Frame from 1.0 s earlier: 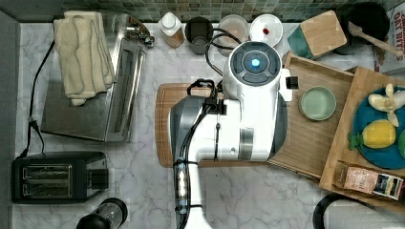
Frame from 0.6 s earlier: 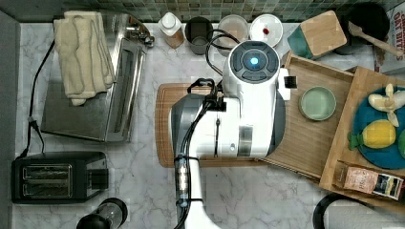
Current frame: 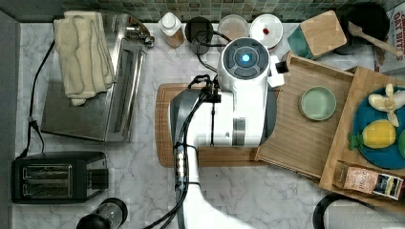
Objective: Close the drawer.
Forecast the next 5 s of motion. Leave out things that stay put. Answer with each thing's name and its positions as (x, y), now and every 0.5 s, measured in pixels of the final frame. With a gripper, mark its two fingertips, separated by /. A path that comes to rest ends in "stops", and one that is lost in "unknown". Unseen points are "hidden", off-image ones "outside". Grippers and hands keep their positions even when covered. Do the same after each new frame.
wooden drawer with black handle: (308, 118) (308, 118) (308, 118) (308, 118) (308, 118) (309, 118) (317, 121) (327, 123) (346, 130) (364, 136) (370, 138)
small green bowl: (318, 104) (318, 104) (318, 104) (318, 104) (318, 104) (319, 104) (326, 106) (334, 109) hidden hidden hidden
gripper: (239, 96)/(234, 93) (236, 97)/(231, 95) (242, 97)/(237, 96) (241, 100)/(236, 99) (242, 94)/(238, 94) (253, 95)/(248, 95) (259, 97)/(254, 96) (269, 101)/(264, 100) (288, 107)/(283, 106) (309, 115)/(304, 113) (314, 117)/(309, 116)

